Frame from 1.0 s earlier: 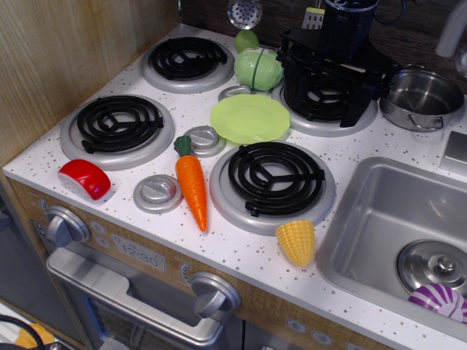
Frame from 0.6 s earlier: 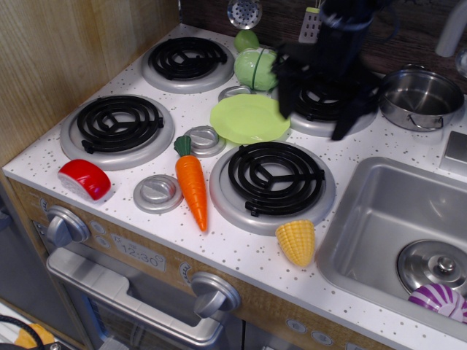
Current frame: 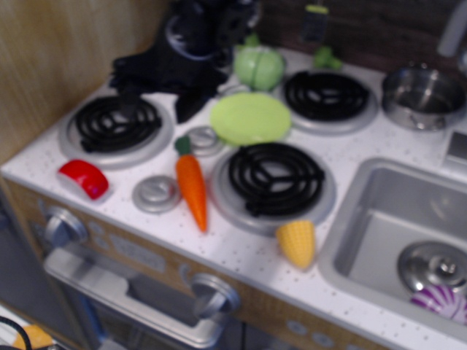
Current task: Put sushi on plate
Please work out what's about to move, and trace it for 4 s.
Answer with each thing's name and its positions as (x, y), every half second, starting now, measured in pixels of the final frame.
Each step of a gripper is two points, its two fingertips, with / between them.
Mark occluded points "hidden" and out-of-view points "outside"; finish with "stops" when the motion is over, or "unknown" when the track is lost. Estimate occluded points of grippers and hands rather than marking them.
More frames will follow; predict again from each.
red and white sushi: (85, 180) (85, 180) (85, 180) (85, 180) (86, 178) (118, 163) (170, 141) (223, 119) (248, 109)
black robot gripper: (128, 116)/(182, 121) (79, 141)/(130, 129) (61, 179)/(109, 160) (62, 192)/(109, 170) (71, 196)/(112, 177) (106, 181)/(141, 164) (158, 158)/(192, 143) (210, 135)/(243, 121) (231, 122)/(269, 106)

